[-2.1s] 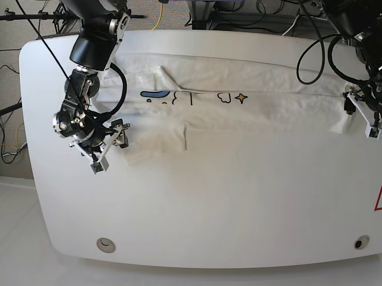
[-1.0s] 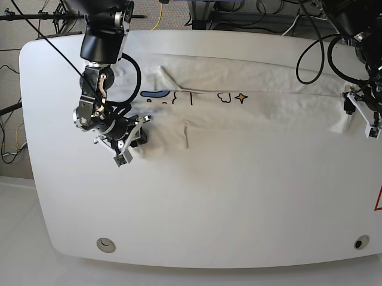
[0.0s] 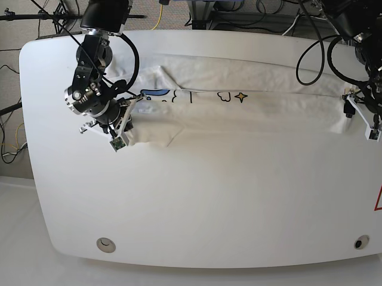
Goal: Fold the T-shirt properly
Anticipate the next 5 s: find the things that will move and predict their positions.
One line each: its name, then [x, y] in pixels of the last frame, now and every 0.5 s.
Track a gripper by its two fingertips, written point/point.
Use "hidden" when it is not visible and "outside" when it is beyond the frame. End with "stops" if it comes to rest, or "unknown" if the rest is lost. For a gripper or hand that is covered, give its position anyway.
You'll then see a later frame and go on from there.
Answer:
white printed T-shirt: [209, 97] [209, 93] [209, 90] [209, 89] [210, 90] [210, 90] [211, 89] [211, 86] [211, 82] [213, 80] [215, 79]
robot's left gripper: [373, 122]/[350, 117] [368, 125]/[345, 119] [362, 119]/[340, 114] [362, 121]/[340, 117] [362, 124]/[340, 120] [362, 125]/[340, 120] [357, 126]/[335, 121] stops
robot's right gripper: [129, 127]/[128, 127] [122, 112]/[121, 113] [123, 98]/[122, 99] [127, 91]/[126, 92] [141, 91]/[140, 92] [141, 91]/[140, 92] [139, 82]/[138, 82] [137, 68]/[136, 69] [132, 57]/[132, 58] [132, 44]/[131, 44] [131, 51]/[131, 52]

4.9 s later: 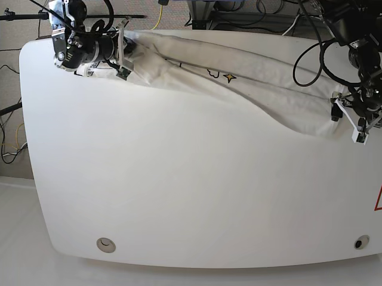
white printed T-shirt: [215, 77] [215, 85] [212, 88] stops
robot's left gripper: [358, 126]/[335, 121] [358, 126]/[336, 121] [358, 126]/[336, 120] [370, 138]/[347, 131] [376, 144]/[352, 137] [358, 131]/[334, 124] [344, 120]/[320, 113] [344, 121]/[320, 113] [332, 116]/[331, 116] [331, 112]/[331, 112] [323, 104]/[323, 104]
robot's right gripper: [131, 47]/[130, 48] [129, 66]/[126, 69] [129, 63]/[118, 74] [123, 70]/[110, 82] [111, 79]/[98, 90] [104, 77]/[91, 87] [95, 78]/[81, 87] [97, 79]/[83, 88] [106, 81]/[105, 81] [106, 81]/[106, 81] [120, 78]/[119, 78]

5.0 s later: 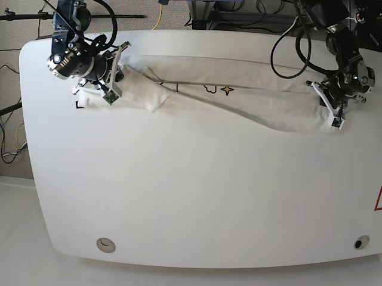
white printed T-shirt: [213, 89] [212, 90] [213, 98] [213, 102] [214, 111] [212, 118] [213, 120] stops
robot's left gripper: [323, 104]/[323, 104] [322, 107]/[321, 107] [322, 107]/[321, 107] [321, 113]/[321, 113] [318, 128]/[318, 128] [312, 135]/[312, 135] [316, 134]/[316, 134] [326, 144]/[326, 144] [348, 157]/[348, 157] [371, 137]/[363, 137] [377, 127]/[363, 128]
robot's right gripper: [120, 78]/[119, 78] [118, 79]/[117, 79] [120, 86]/[119, 86] [121, 93]/[120, 93] [120, 100]/[120, 101] [119, 106]/[119, 106] [117, 111]/[117, 111] [114, 120]/[113, 120] [123, 116]/[123, 116] [125, 117]/[124, 117] [136, 109]/[120, 117]

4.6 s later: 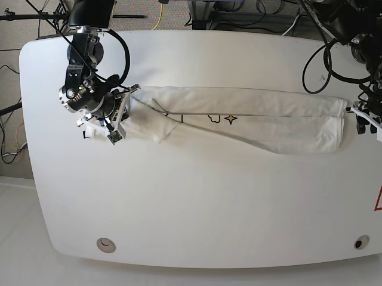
white printed T-shirt: [215, 119] [215, 119] [215, 119] [215, 119] [215, 119] [215, 119] [215, 119] [214, 119] [213, 120] [213, 117] [205, 121]
robot's left gripper: [374, 132]/[362, 133] [375, 125]/[362, 126] [373, 121]/[353, 123] [381, 135]/[361, 137] [361, 133]/[341, 136] [349, 128]/[330, 132] [347, 129]/[328, 133] [325, 135]/[323, 135] [322, 135]/[320, 135] [323, 140]/[320, 140] [305, 150]/[303, 150]
robot's right gripper: [126, 116]/[125, 117] [138, 108]/[120, 117] [136, 108]/[121, 117] [137, 108]/[121, 116] stops

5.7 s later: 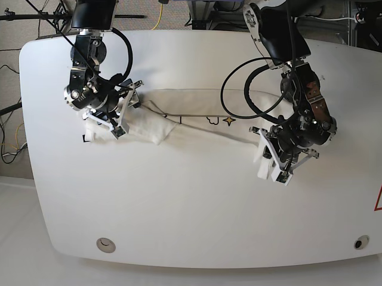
white printed T-shirt: [191, 124] [185, 125] [179, 126] [176, 126] [175, 125] [174, 125] [174, 125] stops
robot's left gripper: [267, 158]/[265, 157] [217, 160]/[215, 158] [204, 154]/[202, 152] [189, 140]/[187, 138] [194, 145]/[176, 131] [194, 149]/[176, 134] [215, 160]/[196, 143] [250, 144]/[232, 129] [249, 133]/[232, 123] stops
robot's right gripper: [137, 105]/[122, 113] [137, 105]/[122, 113] [137, 105]/[122, 113] [137, 105]/[122, 113] [137, 105]/[122, 113] [137, 105]/[122, 113] [137, 104]/[122, 113] [135, 113]/[119, 121] [120, 125]/[102, 132] [80, 121]/[63, 118] [87, 111]/[73, 106]

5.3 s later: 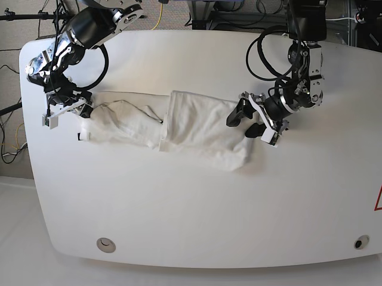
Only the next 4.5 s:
white printed T-shirt: [171, 127] [172, 128] [172, 130] [172, 130] [179, 131] [188, 133] [196, 134] [204, 135] [207, 135] [209, 135]
robot's right gripper: [90, 115]/[77, 109] [102, 120]/[89, 115] [103, 118]/[101, 117] [103, 118]/[101, 118] [111, 128]/[109, 128] [131, 133]/[129, 134] [168, 136]/[165, 138] [201, 134]/[199, 136] [222, 129]/[220, 131] [234, 128]/[232, 130]

